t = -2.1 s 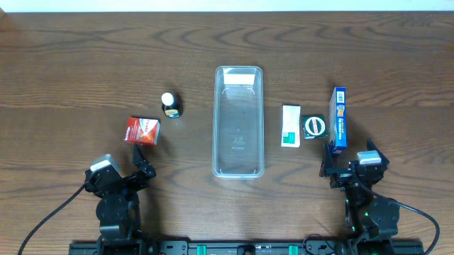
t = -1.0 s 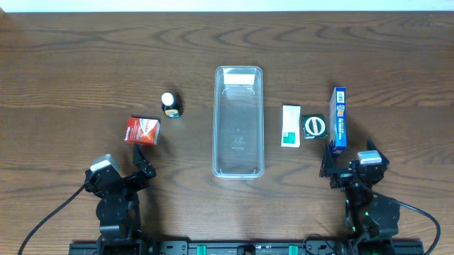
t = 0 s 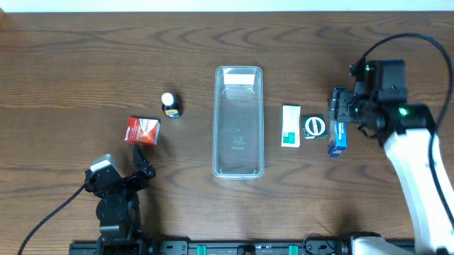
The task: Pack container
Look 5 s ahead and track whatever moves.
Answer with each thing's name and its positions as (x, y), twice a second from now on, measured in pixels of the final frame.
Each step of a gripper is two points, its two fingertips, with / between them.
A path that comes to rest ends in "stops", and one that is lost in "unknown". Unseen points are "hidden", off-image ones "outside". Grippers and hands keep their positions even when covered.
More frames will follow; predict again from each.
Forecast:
blue and white carton: (338, 121) (338, 121) (336, 112) (307, 94) (255, 87) (236, 102) (233, 105) (234, 107) (237, 108) (241, 113) (241, 113)
robot's right gripper: (331, 101)/(361, 103) (335, 115)/(353, 118) (338, 116)/(343, 117) (326, 79)/(326, 79) (246, 90)/(248, 90) (236, 94)/(240, 95) (235, 96)/(237, 97) (236, 102)/(244, 105) (242, 91)/(252, 93) (237, 108)/(237, 108) (272, 98)/(291, 101)

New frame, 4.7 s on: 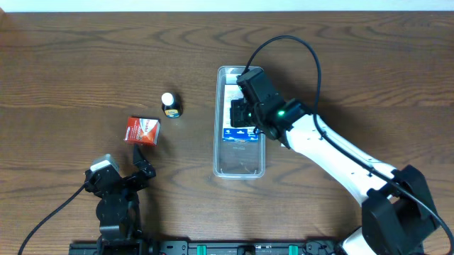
slim white and green box: (291, 126) (291, 126) (291, 126) (291, 126) (291, 125) (291, 119) (272, 100) (242, 98) (232, 105) stops
robot's right gripper: (237, 110)/(237, 110) (300, 100)/(323, 107) (305, 121)/(333, 128) (286, 119)/(309, 121) (280, 122)/(304, 127) (283, 124)/(297, 128) (270, 94)/(286, 96) (231, 98)/(246, 100) (230, 98)/(237, 99) (239, 106)/(239, 106) (229, 103)/(232, 103)

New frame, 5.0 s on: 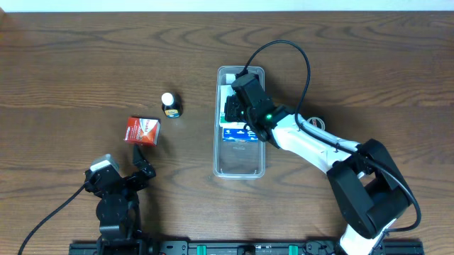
dark green box with white circle: (314, 127) (314, 127) (314, 127) (314, 127) (309, 105) (250, 96) (245, 102) (249, 108) stops
robot's right gripper: (229, 103)/(232, 103) (294, 91)/(323, 98) (301, 128)/(334, 132) (306, 131)/(332, 133) (303, 111)/(322, 113) (240, 103)/(258, 101) (235, 106)/(255, 106) (238, 95)/(252, 96) (239, 100)/(244, 99) (266, 67)/(293, 68) (315, 66)/(354, 76)

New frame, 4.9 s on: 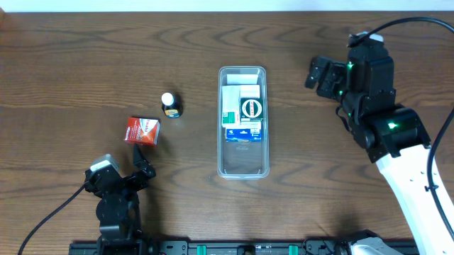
robot's left gripper: (102, 152)/(138, 140) (102, 152)/(138, 140) (111, 142)/(148, 136) (85, 104)/(127, 91) (108, 111)/(146, 103) (125, 120)/(159, 123) (124, 119)/(156, 119) (127, 118)/(158, 118) (126, 116)/(157, 117) (130, 119)/(161, 120) (134, 122)/(158, 123)
robot's right gripper: (314, 61)/(353, 71) (320, 74)/(359, 85) (350, 75)/(389, 92) (349, 78)/(388, 95) stops

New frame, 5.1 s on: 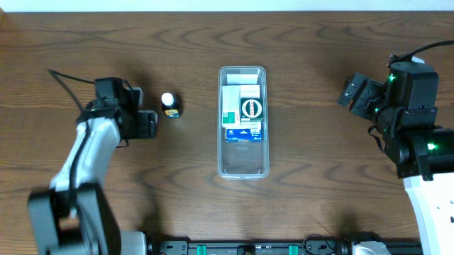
robot's left gripper: (131, 117)/(156, 118) (138, 92)/(169, 97) (230, 123)/(255, 134) (238, 137)/(263, 140) (239, 142)/(264, 145) (236, 140)/(266, 144) (232, 143)/(261, 146) (231, 141)/(264, 145) (214, 112)/(249, 114) (151, 90)/(181, 85) (159, 87)/(181, 86)

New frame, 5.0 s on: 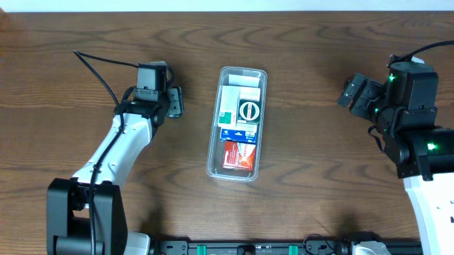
robot's left gripper: (159, 87)/(181, 86) (166, 88)/(174, 88) (175, 105)/(184, 106) (224, 134)/(233, 137) (241, 148)/(249, 150) (243, 152)/(253, 153) (239, 148)/(262, 149) (170, 108)/(202, 107) (131, 95)/(175, 95) (119, 98)/(164, 97) (96, 132)/(142, 129)

